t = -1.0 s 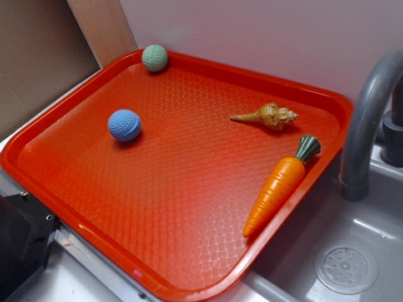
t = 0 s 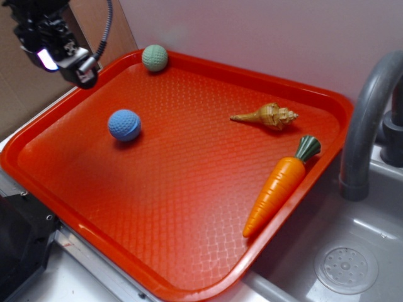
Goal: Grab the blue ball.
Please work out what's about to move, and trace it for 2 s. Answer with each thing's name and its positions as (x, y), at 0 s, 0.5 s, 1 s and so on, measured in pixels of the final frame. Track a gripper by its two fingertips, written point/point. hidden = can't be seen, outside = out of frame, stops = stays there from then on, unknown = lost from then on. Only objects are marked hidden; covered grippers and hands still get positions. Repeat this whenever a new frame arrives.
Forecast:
black robot gripper: (52, 69)/(88, 86) (61, 74)/(96, 88) (71, 84)/(105, 96) (97, 108)/(128, 124) (112, 123)/(142, 140)

